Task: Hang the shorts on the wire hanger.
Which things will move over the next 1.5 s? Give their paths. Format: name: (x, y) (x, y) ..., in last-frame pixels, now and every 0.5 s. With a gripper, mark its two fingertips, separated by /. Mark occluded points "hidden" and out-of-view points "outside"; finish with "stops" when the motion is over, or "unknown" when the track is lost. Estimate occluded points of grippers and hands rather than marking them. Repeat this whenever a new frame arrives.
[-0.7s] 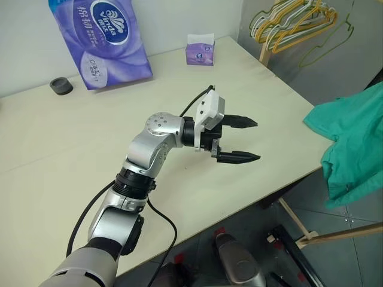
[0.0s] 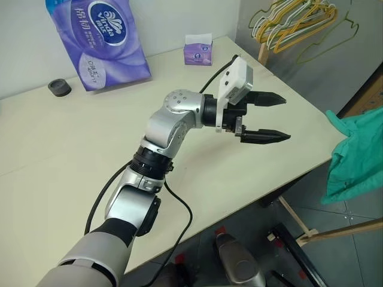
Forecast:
green shorts: (359, 152) (358, 151) (357, 155) (359, 160)
black two-finger gripper: (286, 101)/(291, 136) (297, 94)/(304, 128) (305, 93)/(311, 127) (304, 93)/(310, 127)

